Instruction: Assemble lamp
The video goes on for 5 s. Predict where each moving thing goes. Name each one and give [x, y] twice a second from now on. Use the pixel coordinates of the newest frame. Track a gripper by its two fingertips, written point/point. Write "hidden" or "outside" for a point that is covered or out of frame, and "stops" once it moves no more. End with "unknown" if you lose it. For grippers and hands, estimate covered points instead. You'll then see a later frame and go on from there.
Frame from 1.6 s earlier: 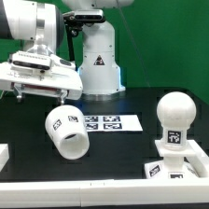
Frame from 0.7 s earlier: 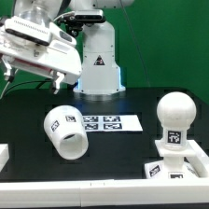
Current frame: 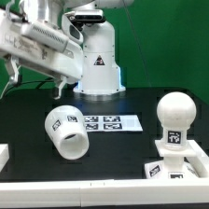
gripper: [55, 96]/[23, 87] [43, 84]/[14, 69] [40, 82]/[24, 65] [39, 66]/[45, 44] [27, 88]/[64, 79] [13, 95]/[56, 95] [38, 109]/[80, 104] [54, 117]/[95, 112] [35, 122]/[76, 116] [43, 122]/[81, 116] [32, 125]/[71, 120]

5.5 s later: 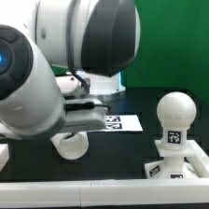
white lamp shade with markers: [67, 132] [67, 132] [67, 132] [67, 133] [67, 134] [73, 103] [84, 81] [100, 70] [108, 66] [148, 61] [186, 60]
gripper: [32, 131]/[70, 128] [30, 147]/[68, 144] [30, 149]/[66, 146] [42, 149]/[55, 147] [47, 148]/[49, 148] [51, 122]/[53, 122] [45, 94]/[47, 93] [60, 59]/[62, 59] [67, 46]/[70, 46] [113, 19]/[116, 19] [158, 28]/[161, 28]

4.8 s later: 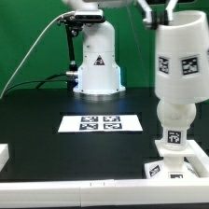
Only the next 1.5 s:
white lamp shade with markers: [185, 58] [186, 62] [185, 79] [180, 106]
gripper: [157, 26]/[160, 26] [159, 29]/[162, 29] [162, 47]/[165, 47] [160, 74]/[163, 74]

